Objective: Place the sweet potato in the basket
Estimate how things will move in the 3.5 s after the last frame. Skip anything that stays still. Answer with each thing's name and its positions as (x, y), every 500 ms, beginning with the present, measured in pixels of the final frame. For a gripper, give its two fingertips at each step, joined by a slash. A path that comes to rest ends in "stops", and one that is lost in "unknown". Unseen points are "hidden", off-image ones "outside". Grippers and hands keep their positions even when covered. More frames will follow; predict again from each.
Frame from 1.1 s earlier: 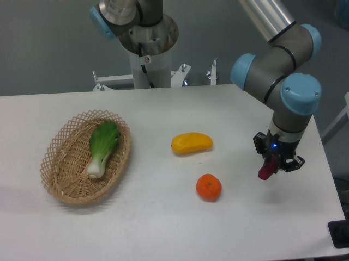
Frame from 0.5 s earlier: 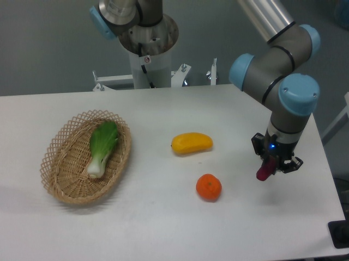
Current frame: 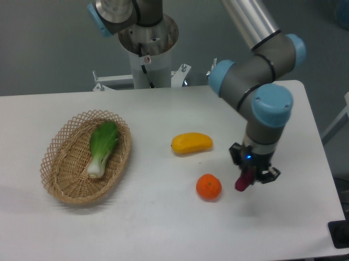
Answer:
purple sweet potato: (247, 178) (208, 189) (145, 180) (97, 170) (80, 165) (76, 158) (73, 148) (71, 148)
gripper: (249, 179)/(249, 178) (215, 189)/(214, 189) (150, 185)/(149, 184) (93, 173)/(92, 173) (81, 169)/(79, 165) (81, 180)/(73, 155) (106, 186)/(93, 162) (181, 188)/(159, 167)

